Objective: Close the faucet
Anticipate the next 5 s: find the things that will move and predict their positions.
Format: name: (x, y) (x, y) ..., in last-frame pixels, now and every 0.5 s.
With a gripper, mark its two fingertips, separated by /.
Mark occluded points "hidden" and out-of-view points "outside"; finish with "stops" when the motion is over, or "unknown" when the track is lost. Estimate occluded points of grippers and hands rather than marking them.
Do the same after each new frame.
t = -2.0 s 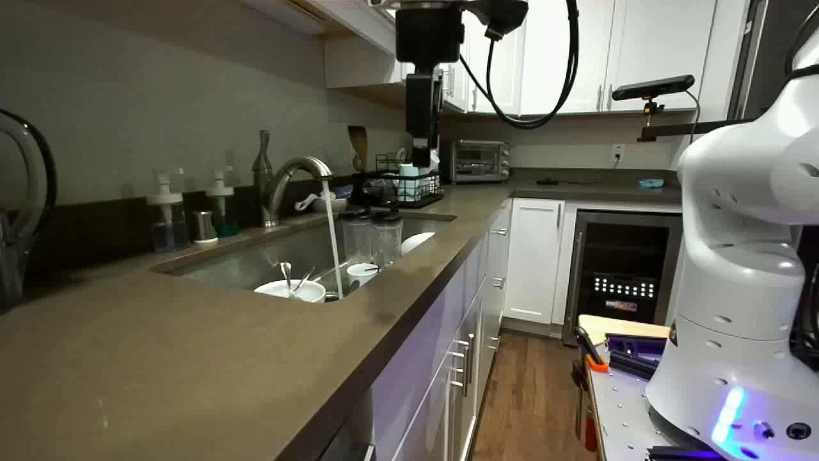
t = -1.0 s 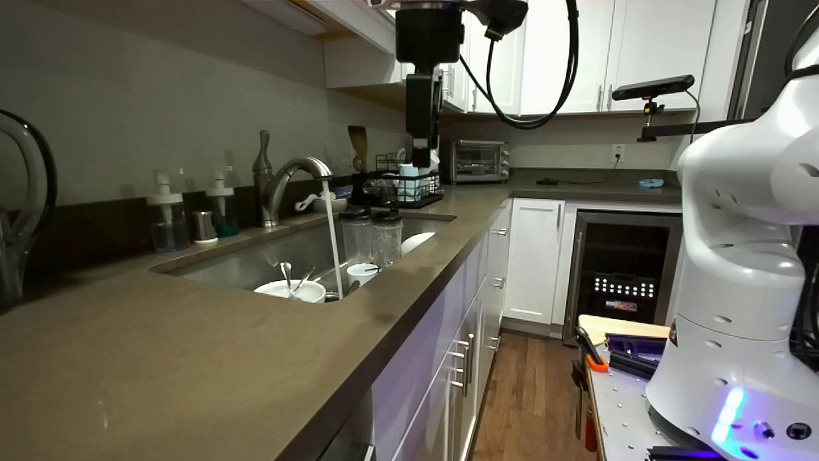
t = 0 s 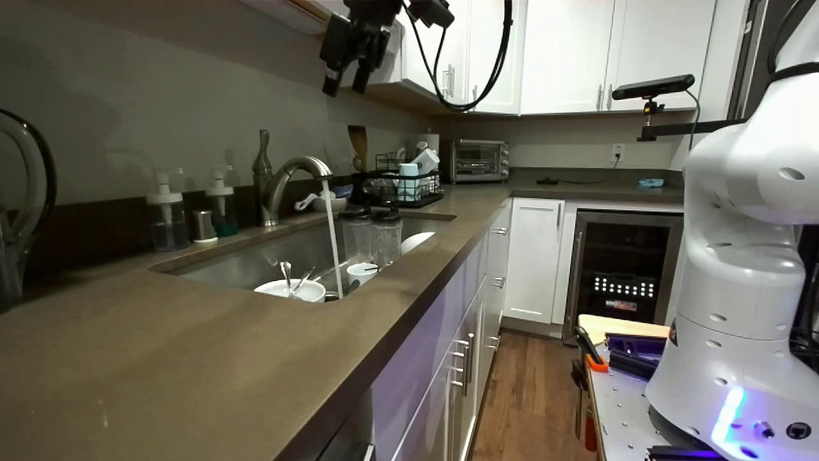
gripper: (357, 92)/(330, 95) (344, 100)/(314, 100) (344, 100)/(314, 100) (341, 97)/(308, 94) (335, 90)/(299, 81) (331, 74)/(296, 63) (313, 70)/(277, 58) (313, 70)/(277, 58) (314, 82)/(279, 70) (311, 83)/(278, 70) (295, 92)/(262, 77)

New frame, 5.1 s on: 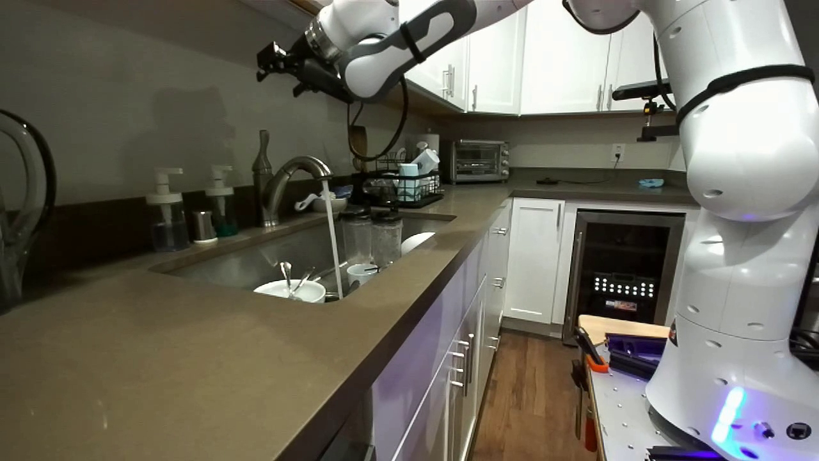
gripper: (293, 93)/(260, 79) (282, 96)/(254, 83) (268, 98)/(256, 93) (260, 103)/(252, 100) (255, 106)/(253, 105) (258, 112)/(256, 111) (258, 120)/(257, 119) (258, 125)/(256, 124) (263, 128)/(262, 128) stops

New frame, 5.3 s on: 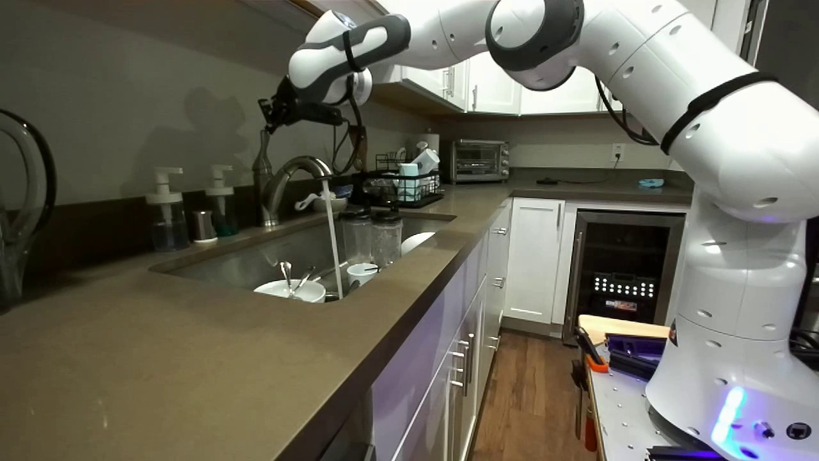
gripper: (269, 132)/(268, 131) (272, 127)/(271, 127) (267, 125)/(266, 125) (259, 125)/(258, 125) (264, 130)/(263, 130) (263, 129)/(262, 128) (263, 130)/(262, 130) (268, 130)/(267, 130) (276, 130)/(275, 130) (275, 120)/(273, 120) (260, 115)/(258, 115)

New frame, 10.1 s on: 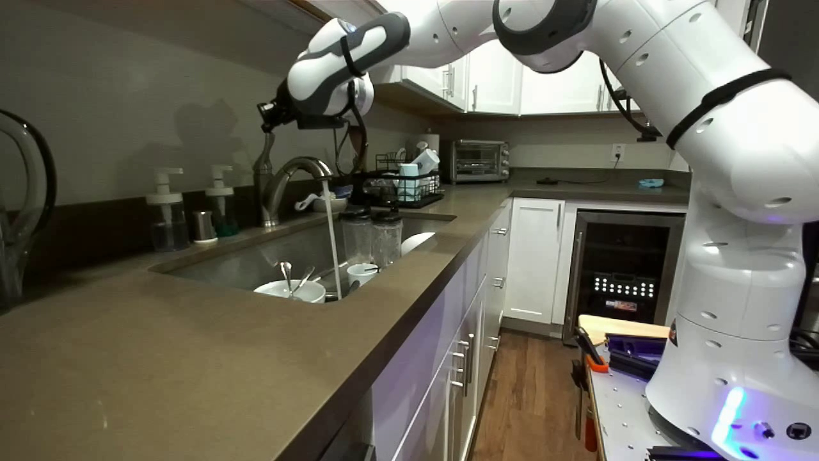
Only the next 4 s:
gripper: (266, 130)/(265, 130) (273, 136)/(272, 136) (275, 139)/(274, 139) (279, 137)/(277, 137) (293, 129)/(292, 129) (306, 112)/(305, 112) (331, 112)/(330, 112) (356, 113)/(355, 113) (353, 102)/(352, 102)

